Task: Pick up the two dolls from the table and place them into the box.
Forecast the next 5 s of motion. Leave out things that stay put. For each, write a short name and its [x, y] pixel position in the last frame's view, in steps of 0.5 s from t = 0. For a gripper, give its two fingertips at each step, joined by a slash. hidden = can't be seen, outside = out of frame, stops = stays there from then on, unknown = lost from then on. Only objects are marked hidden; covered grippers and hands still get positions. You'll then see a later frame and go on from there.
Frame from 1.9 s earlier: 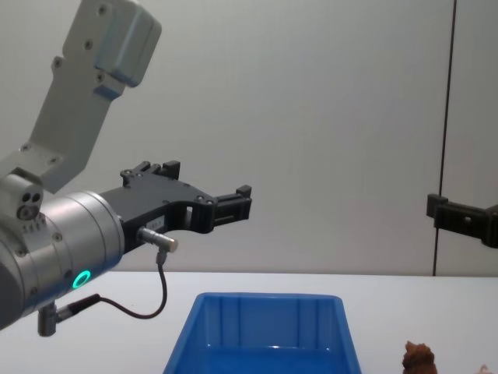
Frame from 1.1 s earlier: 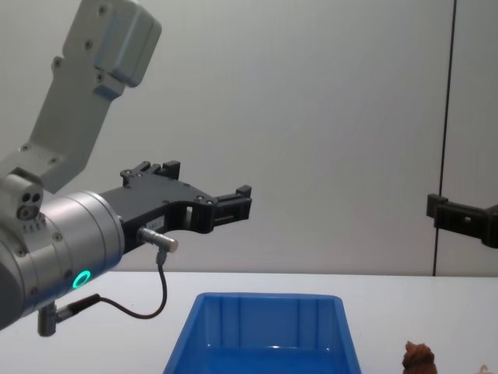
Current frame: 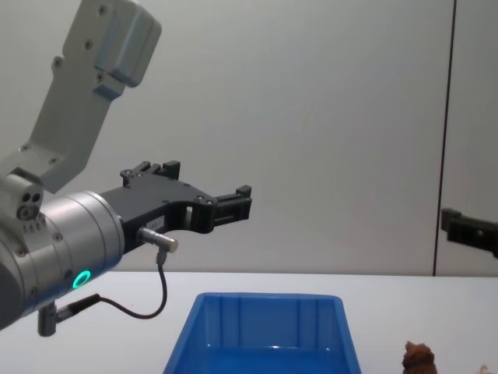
pink toy pig: [486, 371] [486, 371] [486, 371] [486, 371] [486, 371] [486, 371] [486, 363] [484, 313] [435, 273] [354, 265] [290, 362]
right gripper: [447, 218]/[496, 202] [462, 275]/[496, 260] outside outside outside outside outside [479, 339]/[496, 331] [426, 292]/[462, 284] [348, 286]/[381, 277] [268, 329]/[313, 312]

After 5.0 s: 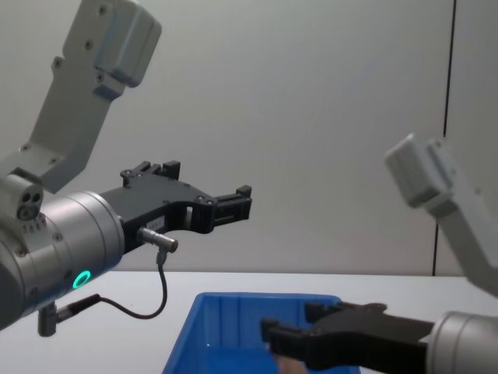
pink toy pig: [290, 362] [312, 368] [312, 368] [312, 368] [312, 368] [312, 368] [312, 368] [312, 368] [312, 368] [312, 368] [297, 372]
brown toy lion: hidden hidden [419, 362] [419, 362] [419, 362] [419, 362] [416, 362] [410, 355] [391, 308] [337, 272] [266, 353]
right gripper: [268, 329]/[313, 312] [261, 330]/[327, 305] [315, 320]/[386, 294] [370, 323]/[449, 304] [387, 364]/[468, 346] outside outside [399, 372]/[431, 369] [380, 325]/[411, 315] [326, 288]/[356, 275] [285, 285]/[336, 277]

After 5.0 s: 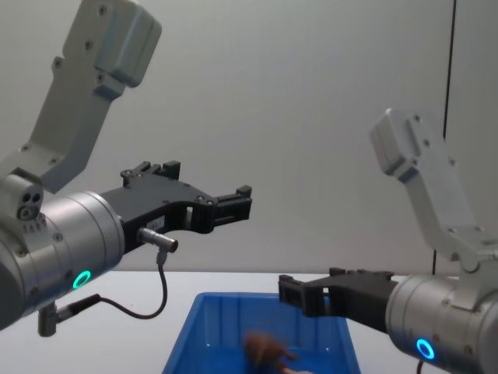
brown toy lion: [266, 353] [232, 360] stops
left gripper: [173, 170]/[245, 196] [173, 170]/[245, 196] [173, 170]/[245, 196] [173, 170]/[245, 196] [170, 171]/[243, 196] [151, 186]/[222, 208] [116, 229]/[186, 246] [86, 278]/[157, 291] [69, 314]/[141, 326] [61, 342]/[134, 351] [65, 362]/[133, 366]
right gripper: [285, 285]/[336, 277] [292, 263]/[365, 252] [351, 236]/[428, 228] [401, 238]/[484, 231] [417, 239]/[496, 234] [422, 240]/[496, 235] stops

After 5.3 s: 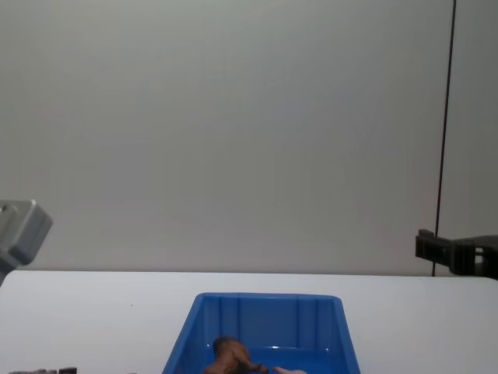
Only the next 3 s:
round blue toy: hidden hidden hidden [112, 320] [163, 259] [209, 228] hidden
left gripper: [68, 372]/[134, 372] outside outside [106, 302]/[130, 305] [157, 239]/[180, 243] [209, 200]/[240, 207] [247, 182]/[293, 192]

